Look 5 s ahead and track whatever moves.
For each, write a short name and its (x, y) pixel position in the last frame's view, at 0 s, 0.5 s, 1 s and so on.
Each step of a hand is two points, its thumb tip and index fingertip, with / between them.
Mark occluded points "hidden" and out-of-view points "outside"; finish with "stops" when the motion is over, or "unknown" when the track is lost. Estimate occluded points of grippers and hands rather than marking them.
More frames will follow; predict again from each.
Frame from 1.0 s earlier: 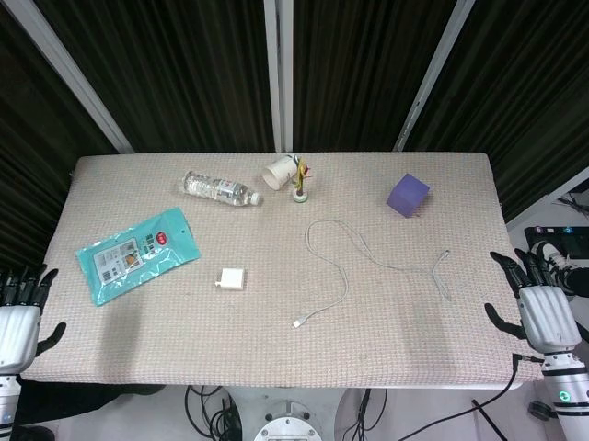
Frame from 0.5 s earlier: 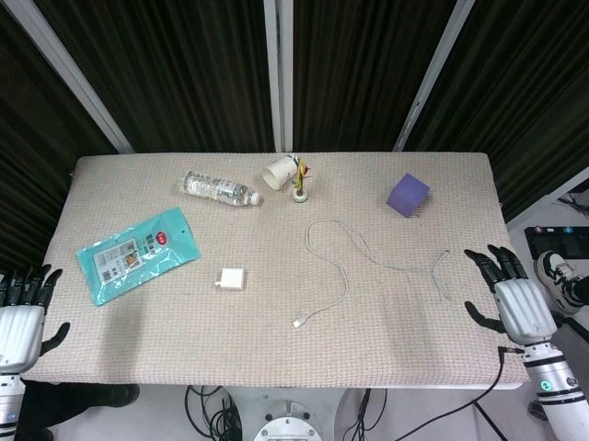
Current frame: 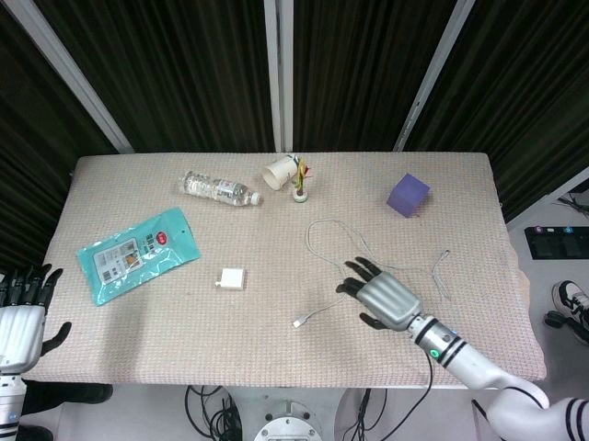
white USB cable: (365, 258) (365, 258) (365, 258) (365, 258) (365, 258) (365, 258) (366, 256) (372, 252) (378, 249) stops
left robot hand: (69, 323)/(62, 270) (67, 326)/(60, 273) (70, 325)/(62, 272) (69, 325)/(62, 273) (70, 325)/(63, 273) (69, 325)/(61, 273) (87, 311)/(87, 259) (159, 297)/(172, 250) (214, 296)/(227, 263) (221, 292)/(228, 265) (230, 289)/(231, 264)
right robot hand: (361, 315)/(337, 290) (310, 318)/(297, 305) (301, 321)/(288, 309) (300, 322)/(285, 309) (300, 322)/(285, 310) (301, 322)/(286, 310) (310, 309)/(301, 298) (339, 277)/(332, 267) (362, 260)/(357, 252) stops

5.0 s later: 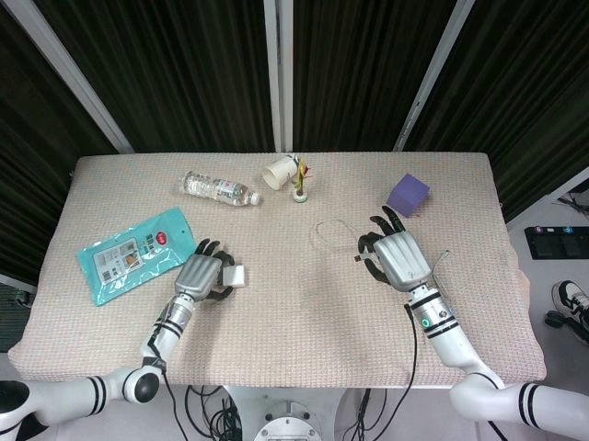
white USB charger: (233, 276) (235, 273) (237, 266) (241, 261) (247, 259) (252, 257) (254, 255) (254, 255) (250, 257) (237, 263) (229, 270)
white USB cable: (379, 249) (379, 249) (373, 250) (364, 250) (359, 249) (356, 249) (355, 248) (354, 248) (354, 249) (351, 251) (348, 254)
left robot hand: (230, 289)/(231, 264) (229, 285)/(233, 261) (232, 279)/(233, 254) (237, 275)/(234, 249) (243, 273)/(240, 246) (249, 271)/(246, 245) (251, 269)/(247, 243) (253, 269)/(248, 243) (248, 271)/(244, 245) (230, 277)/(230, 247) (173, 288)/(176, 248)
right robot hand: (365, 260)/(361, 251) (366, 259)/(362, 250) (340, 263)/(336, 254) (302, 263)/(297, 254) (281, 260)/(277, 252) (274, 258)/(269, 250) (271, 257)/(267, 248) (270, 256)/(266, 248) (282, 261)/(275, 233) (318, 265)/(305, 206) (379, 273)/(372, 211)

